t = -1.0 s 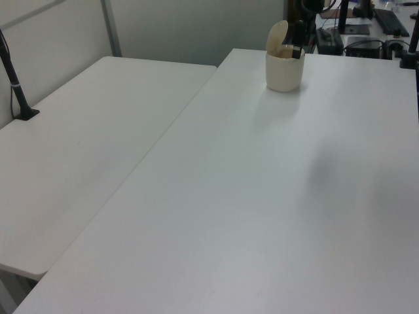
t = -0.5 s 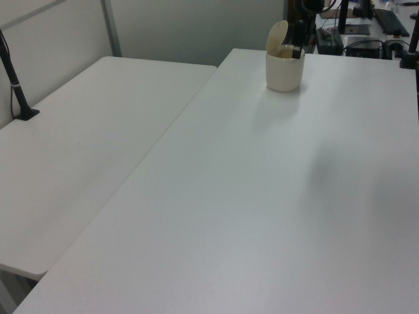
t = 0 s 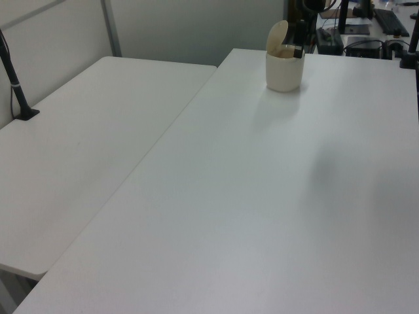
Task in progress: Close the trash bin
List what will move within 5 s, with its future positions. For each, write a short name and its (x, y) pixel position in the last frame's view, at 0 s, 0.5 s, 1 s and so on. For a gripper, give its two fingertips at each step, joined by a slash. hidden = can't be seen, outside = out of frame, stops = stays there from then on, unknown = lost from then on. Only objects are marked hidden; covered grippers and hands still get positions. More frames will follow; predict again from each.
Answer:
cream trash bin lid: (277, 37) (277, 37) (277, 37) (277, 37) (277, 37) (277, 37) (278, 38) (281, 42) (284, 47) (285, 51) (285, 52)
gripper: (306, 46)/(298, 58) (304, 26)/(293, 37) (281, 13)/(271, 16) (264, 7)/(264, 7) (271, 7)/(271, 6) (273, 23)/(273, 23) (278, 24)/(277, 24) (286, 30)/(286, 30) (290, 44)/(290, 44) (291, 51)/(291, 51) (291, 53)/(291, 53)

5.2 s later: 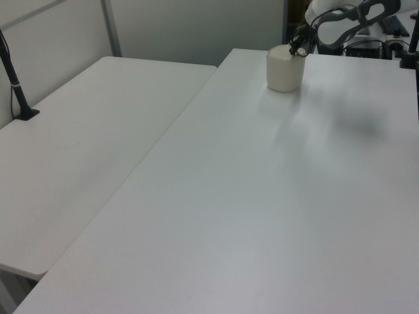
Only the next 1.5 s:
gripper: (291, 53)/(291, 53) (291, 38)/(291, 38) (293, 44)/(291, 44) (302, 49)/(286, 58)

